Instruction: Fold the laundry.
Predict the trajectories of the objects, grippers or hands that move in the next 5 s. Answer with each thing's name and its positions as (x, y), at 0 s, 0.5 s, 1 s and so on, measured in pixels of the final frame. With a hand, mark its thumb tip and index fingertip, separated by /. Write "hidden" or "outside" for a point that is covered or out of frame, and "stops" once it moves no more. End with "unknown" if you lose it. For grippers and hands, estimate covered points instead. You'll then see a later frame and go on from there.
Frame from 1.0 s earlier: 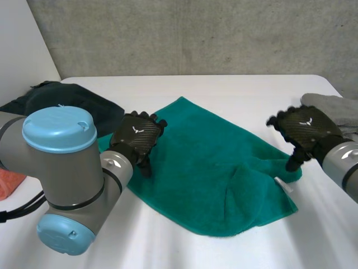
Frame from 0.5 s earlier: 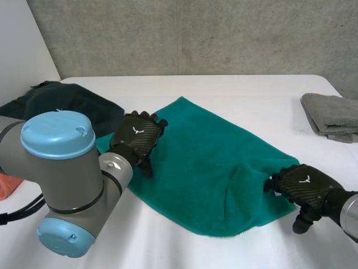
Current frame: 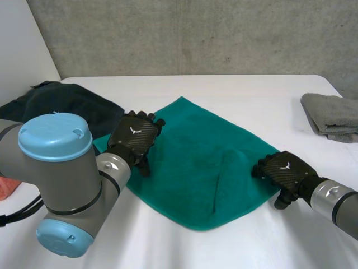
green towel: (197, 165) (206, 155) (230, 147) (231, 147) (230, 146) (216, 143) (208, 58) (206, 112) (198, 138) (196, 140) (196, 131)
left robot hand: (145, 174)/(163, 122) (127, 171)/(143, 118) (113, 164)/(131, 120) (137, 147)/(153, 115) (143, 128)/(154, 110) (104, 113)/(114, 97) outside (119, 159)/(129, 140) (109, 169)/(119, 128) (109, 168)/(118, 137) (112, 165)/(120, 149)
right robot hand: (279, 206)/(255, 174) (315, 162)/(302, 146) (346, 161)/(335, 151) (334, 167)/(324, 157) (333, 166)/(324, 155) (351, 127)/(339, 117) outside (310, 141)/(301, 130) (313, 153)/(302, 141) (315, 158)/(304, 146) (317, 160)/(306, 148)

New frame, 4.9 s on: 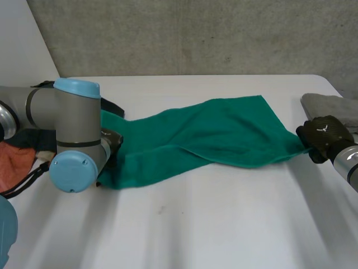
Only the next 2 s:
green towel: (196, 140) (199, 97) (202, 54) (206, 65) (208, 121)
left robot hand: (112, 165)/(120, 149) outside outside outside (111, 155)/(119, 134)
right robot hand: (317, 160)/(306, 148) outside outside outside (320, 145)/(309, 136)

